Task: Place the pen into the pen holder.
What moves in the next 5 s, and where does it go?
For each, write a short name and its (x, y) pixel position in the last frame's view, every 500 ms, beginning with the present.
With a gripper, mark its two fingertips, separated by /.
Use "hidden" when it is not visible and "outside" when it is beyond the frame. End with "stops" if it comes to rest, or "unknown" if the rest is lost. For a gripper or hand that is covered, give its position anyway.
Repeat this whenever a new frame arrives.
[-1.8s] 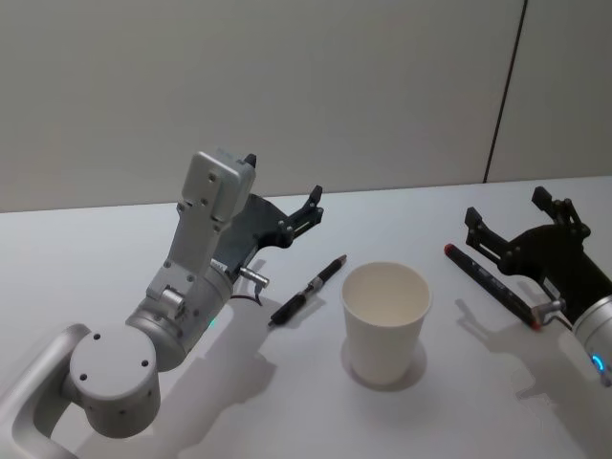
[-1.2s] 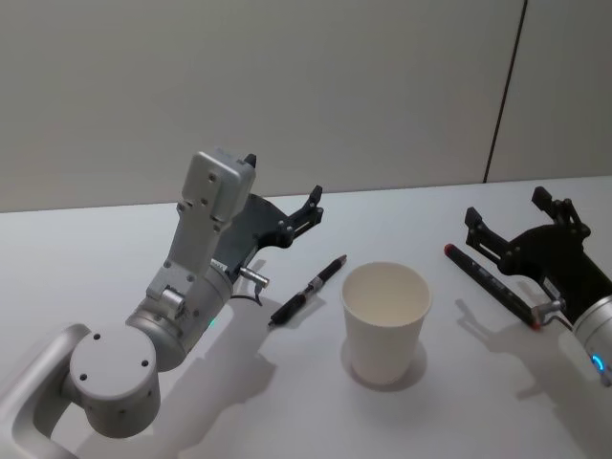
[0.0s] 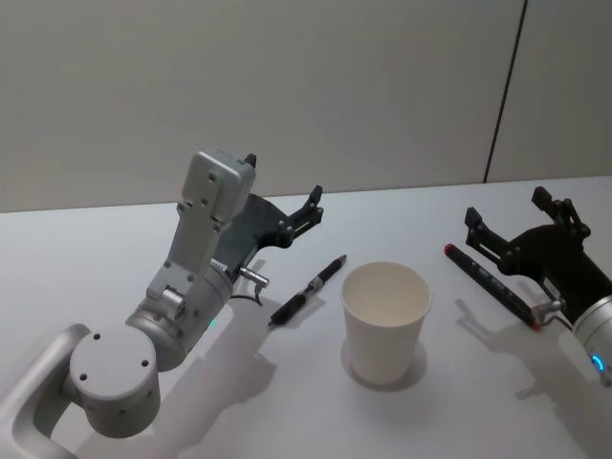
robot's right gripper: (470, 212)/(535, 192) (470, 211)/(535, 189) (461, 206)/(518, 173) (451, 206)/(495, 168) (440, 222)/(474, 189) (430, 244)/(463, 213) (441, 253)/(480, 218) (449, 259)/(492, 226) (452, 252)/(497, 224) (448, 248)/(492, 221) (434, 258)/(475, 232)

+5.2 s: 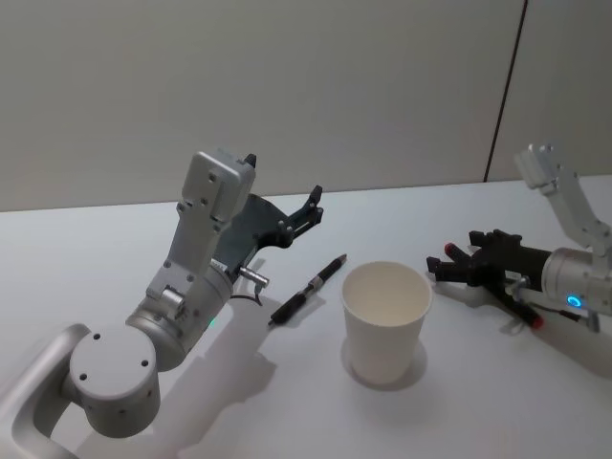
black marker with red ends: (493, 286) (493, 286) (491, 288) (488, 289) (487, 289) (477, 272) (459, 237) (443, 193) (425, 177) (393, 181) (367, 182)
robot's right gripper: (430, 263)/(471, 237) (428, 266)/(465, 242) (436, 261)/(454, 249) (443, 258)/(450, 253) (443, 258)/(450, 253) (433, 244)/(440, 239) (415, 203)/(422, 197) (398, 156)/(405, 148) (380, 139)/(388, 131) (350, 146)/(357, 136) (322, 141)/(328, 129)

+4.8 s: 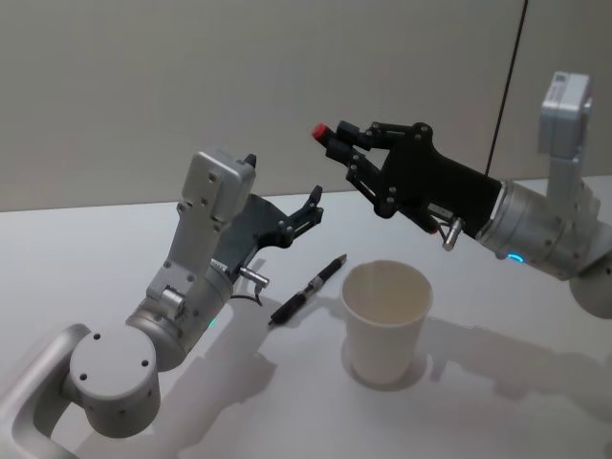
black marker with red ends: (376, 180) (354, 186) (362, 200) (371, 214) (370, 214) (382, 327) (408, 311) stops
robot's right gripper: (332, 143)/(338, 132) (317, 148)/(322, 136) (340, 171)/(344, 160) (348, 172)/(351, 162) (349, 172)/(351, 161) (343, 181)/(350, 147) (342, 197)/(355, 137) (367, 159)/(385, 93) (421, 125)/(450, 59) (472, 118)/(512, 57) (481, 116)/(524, 59)

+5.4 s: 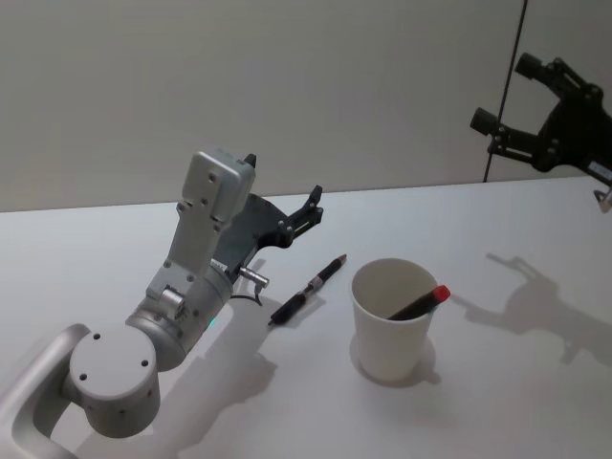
robot's left gripper: (254, 161)/(315, 192) (254, 161)/(315, 192) (254, 161)/(315, 192) (254, 161)/(315, 192) (254, 181)/(313, 213) (242, 225)/(298, 256) (256, 236)/(309, 267) (276, 251)/(325, 283) (280, 263)/(327, 297) (282, 273)/(329, 306) (283, 276)/(329, 308)
robot's right gripper: (476, 116)/(520, 62) (474, 116)/(518, 64) (473, 117)/(518, 66) (488, 138)/(536, 96) (502, 154)/(551, 119) (506, 159)/(556, 125) stops

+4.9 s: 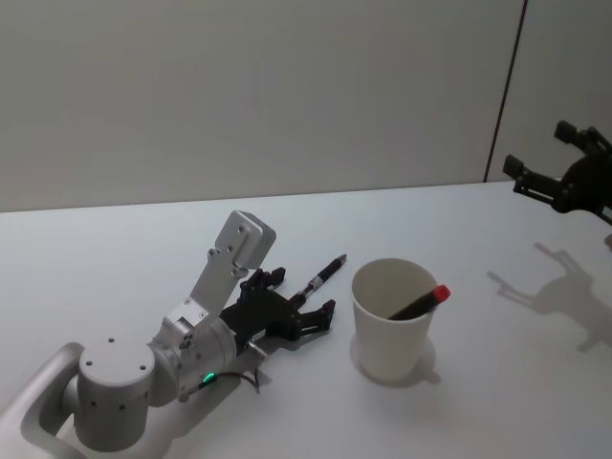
black ballpoint pen: (308, 291) (308, 291) (308, 291) (308, 290) (305, 262) (300, 216) (295, 169) (275, 127) (254, 85) (241, 59) (239, 56)
robot's left gripper: (283, 276)/(329, 308) (287, 279)/(326, 306) (298, 287)/(313, 298) (300, 290)/(308, 296) (299, 285)/(307, 290) (296, 244)/(304, 248) (282, 176)/(291, 180) (256, 109)/(265, 112) (238, 82)/(248, 84) (232, 74)/(242, 76) (230, 71)/(240, 74)
robot's right gripper: (507, 162)/(558, 128) (507, 162)/(558, 127) (507, 162)/(558, 128) (507, 162)/(558, 127) (507, 162)/(558, 128) (507, 162)/(558, 128) (507, 162)/(558, 128) (506, 161)/(556, 127) (470, 123)/(519, 87) (423, 41)/(470, 3) outside

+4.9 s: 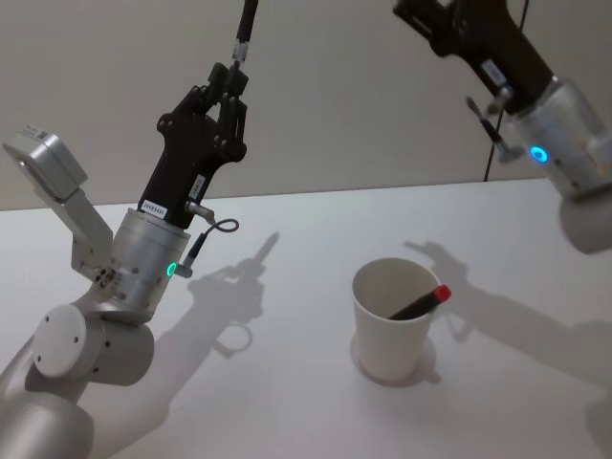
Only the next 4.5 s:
robot's right gripper: outside outside outside outside outside outside outside outside outside/(290, 6) outside/(268, 13)

